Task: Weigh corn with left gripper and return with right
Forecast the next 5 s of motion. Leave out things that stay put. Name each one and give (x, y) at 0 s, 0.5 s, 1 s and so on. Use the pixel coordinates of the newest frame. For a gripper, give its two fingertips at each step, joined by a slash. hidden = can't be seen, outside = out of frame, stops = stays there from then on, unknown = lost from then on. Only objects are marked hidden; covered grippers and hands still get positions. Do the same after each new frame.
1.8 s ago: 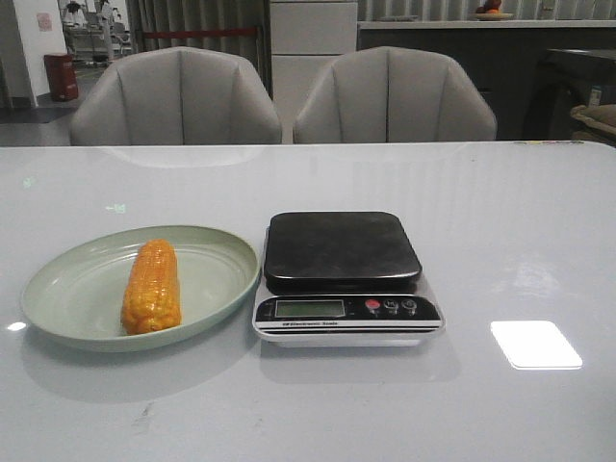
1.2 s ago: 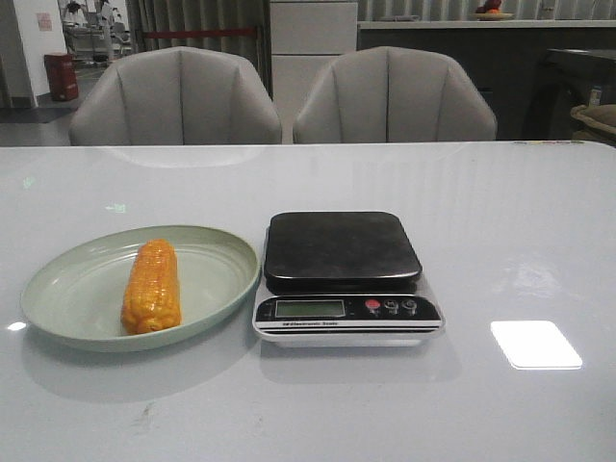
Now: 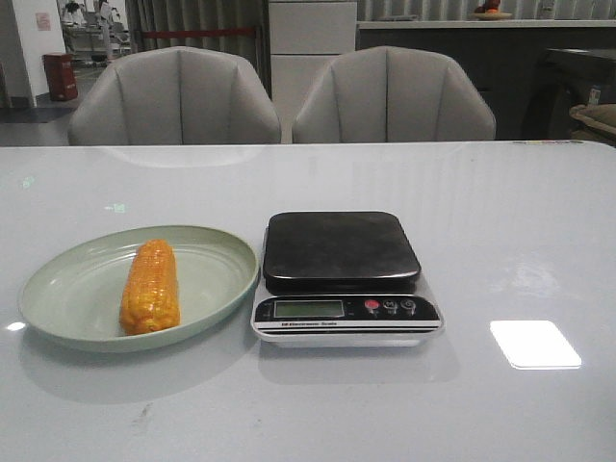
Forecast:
orange corn cob: (151, 287) (151, 287) (151, 287) (151, 287) (145, 291) (261, 199) (329, 234) stops
robot's left gripper: outside outside outside/(0, 142) (114, 235)/(181, 232) (153, 313)/(191, 311) (274, 214)/(306, 210) (330, 259)/(381, 255) (317, 212)/(377, 206) (165, 82)/(233, 76) outside outside

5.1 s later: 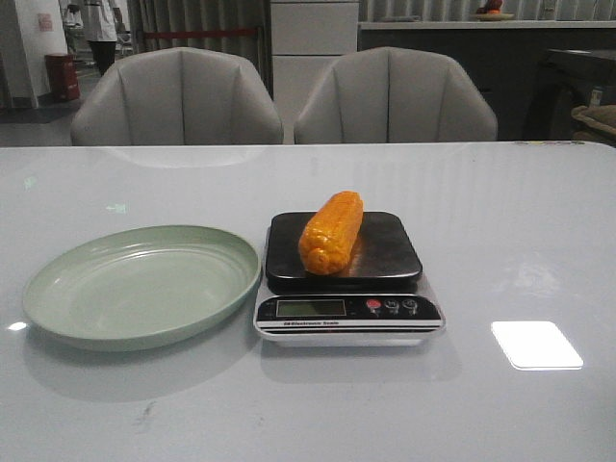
orange corn cob: (331, 232) (331, 232) (331, 232) (331, 232) (331, 232) (331, 232) (330, 233) (269, 219) (183, 234) (130, 285) (129, 287)
robot's right gripper: outside outside outside outside (457, 92)/(542, 112) (303, 163)/(379, 169) (288, 248)/(360, 256) (279, 260)/(334, 268) (137, 268)/(200, 272) (76, 330)/(147, 330) (100, 199)/(184, 201)

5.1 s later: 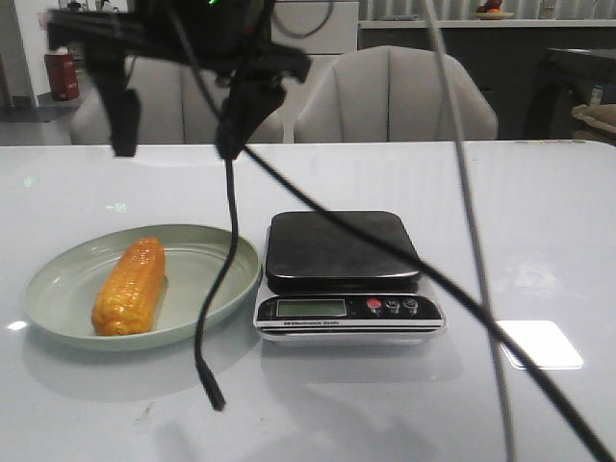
robot's right gripper: (125, 170)/(207, 173) (360, 67)/(433, 70) (528, 44)/(607, 51) outside outside outside stops

